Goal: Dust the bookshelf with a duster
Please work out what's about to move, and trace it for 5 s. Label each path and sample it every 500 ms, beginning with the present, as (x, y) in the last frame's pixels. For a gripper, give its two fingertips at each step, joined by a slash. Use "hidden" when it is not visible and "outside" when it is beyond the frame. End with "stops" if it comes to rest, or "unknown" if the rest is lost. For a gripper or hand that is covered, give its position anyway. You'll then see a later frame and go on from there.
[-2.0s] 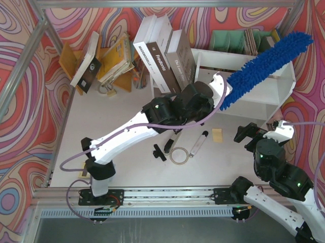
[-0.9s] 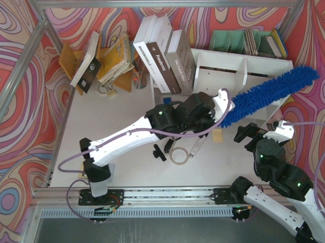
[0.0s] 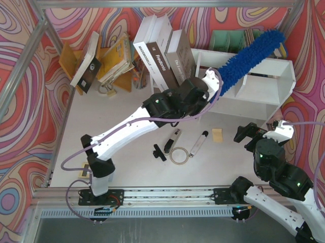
blue microfiber duster: (240, 69) (252, 84) (254, 98) (232, 85) (207, 84) (195, 96) (197, 106) (198, 109) (197, 111) (196, 112) (196, 113)
robot's left gripper: (197, 101)/(202, 106) (206, 108)/(209, 113) (204, 120)/(207, 125) (186, 116)/(190, 120) (171, 127)/(176, 130) (175, 147)/(181, 149) (181, 153)/(187, 155) (181, 161)/(187, 163) (184, 158)/(191, 159) (179, 163)/(185, 164) (181, 154)/(188, 155)

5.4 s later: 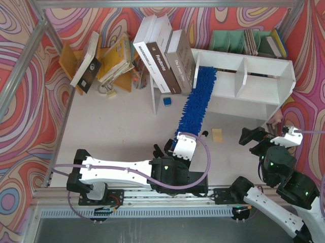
blue microfiber duster: (196, 114) (195, 111) (198, 109) (207, 110) (196, 114) (200, 111) (211, 111) (211, 106) (206, 101) (212, 112) (209, 112)
robot's left gripper: (176, 162)/(182, 163) (180, 153)/(186, 155) (174, 159)/(180, 161) (181, 156)/(186, 159) (166, 161)/(171, 163) (176, 156)/(182, 158) (195, 156)/(201, 159) (190, 146)/(196, 149) (181, 148)/(186, 150) (191, 159)/(196, 162) (188, 151)/(193, 154)

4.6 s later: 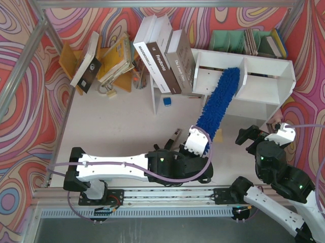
blue microfiber duster: (214, 115) (207, 110) (199, 111) (194, 109) (197, 110) (202, 111) (208, 111) (226, 113) (243, 115) (248, 116) (252, 116)
robot's left gripper: (191, 158)/(196, 161) (185, 152)/(190, 155) (177, 154)/(183, 156) (172, 149)/(178, 151) (174, 147)/(179, 149) (182, 157)/(187, 160) (183, 154)/(188, 157) (190, 153)/(196, 157) (210, 161)/(216, 165) (212, 160)/(217, 164) (222, 162)/(227, 166)
robot's right gripper: (242, 130)/(261, 138) (241, 130)/(261, 138) (241, 130)/(261, 138) (242, 130)/(261, 138) (242, 130)/(261, 138) (242, 130)/(261, 138) (242, 130)/(261, 138) (257, 124)/(275, 133) (270, 121)/(288, 132) stops

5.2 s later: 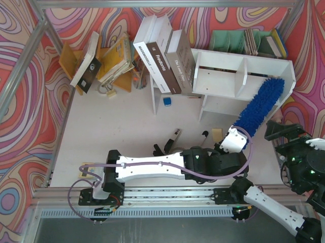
blue microfiber duster: (254, 116) (257, 108) (255, 113) (252, 120) (249, 122) (238, 117) (246, 116) (238, 113) (237, 101) (236, 98) (236, 108)
robot's left gripper: (222, 159)/(227, 163) (224, 151)/(230, 155) (219, 159)/(224, 162) (217, 164)/(222, 168) (214, 162)/(219, 166) (208, 161)/(214, 165) (216, 161)/(222, 164) (211, 159)/(216, 162) (213, 149)/(219, 152) (211, 146)/(217, 149) (214, 152)/(219, 156)
robot's right gripper: (271, 121)/(288, 132) (272, 121)/(289, 132) (271, 121)/(288, 133) (270, 121)/(287, 133) (266, 122)/(283, 134) (264, 124)/(281, 135) (266, 126)/(282, 137) stops

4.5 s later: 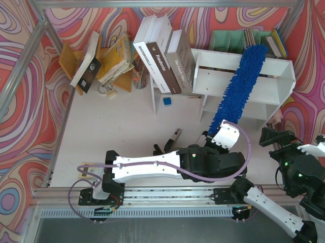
blue microfiber duster: (236, 99) (236, 108) (234, 122) (233, 133) (242, 125) (246, 118) (241, 124) (239, 123) (235, 123) (220, 120) (205, 118)
robot's left gripper: (211, 146)/(217, 149) (213, 153)/(218, 157) (193, 157)/(198, 162) (189, 164)/(192, 169) (197, 141)/(199, 146) (198, 129)/(200, 134) (197, 134)/(198, 139) (196, 129)/(198, 134) (189, 137)/(191, 142) (181, 136)/(184, 141) (164, 140)/(167, 144)
robot's right gripper: (265, 128)/(281, 139) (266, 128)/(282, 139) (267, 124)/(284, 135) (261, 120)/(280, 130) (262, 116)/(282, 128) (261, 120)/(281, 131) stops

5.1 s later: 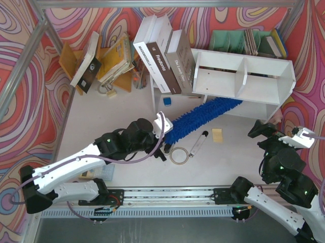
blue microfiber duster: (200, 118) (203, 118) (219, 115) (217, 110) (226, 112) (241, 122) (229, 121) (232, 123) (225, 119) (234, 120) (238, 121)
robot's left gripper: (160, 141)/(163, 145) (166, 148)/(170, 152) (189, 147)/(193, 151) (184, 144)/(189, 147) (202, 148)/(206, 151) (203, 159)/(207, 162) (186, 156)/(190, 160) (192, 158)/(196, 162) (188, 155)/(192, 159) (197, 155)/(201, 159) (201, 154)/(205, 158)

